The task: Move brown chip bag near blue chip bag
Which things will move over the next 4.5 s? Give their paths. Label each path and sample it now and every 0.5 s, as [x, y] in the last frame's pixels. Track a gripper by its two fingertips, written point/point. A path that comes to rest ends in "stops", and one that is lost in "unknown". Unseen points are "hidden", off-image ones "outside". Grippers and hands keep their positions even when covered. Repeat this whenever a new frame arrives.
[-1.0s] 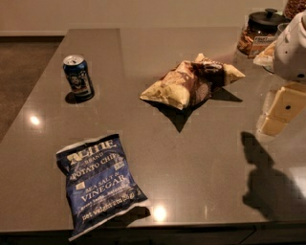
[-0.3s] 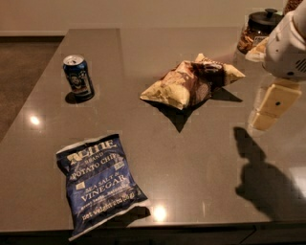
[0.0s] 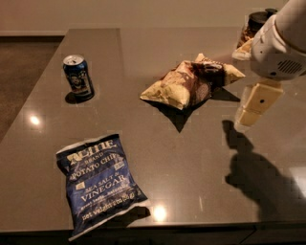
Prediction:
brown chip bag: [192, 82] [192, 82] [192, 82] [192, 82] [193, 82] [191, 83] [189, 87] [180, 95] [173, 104] [175, 111]
robot gripper: [240, 129]/[233, 56] [215, 120]/[205, 51] [199, 115]/[186, 54] [189, 114]/[171, 61] [179, 108]/[165, 74] [170, 97]/[164, 83] [163, 94]/[161, 88] [148, 97]/[147, 91] [138, 100]/[137, 95] [145, 112]/[142, 104]

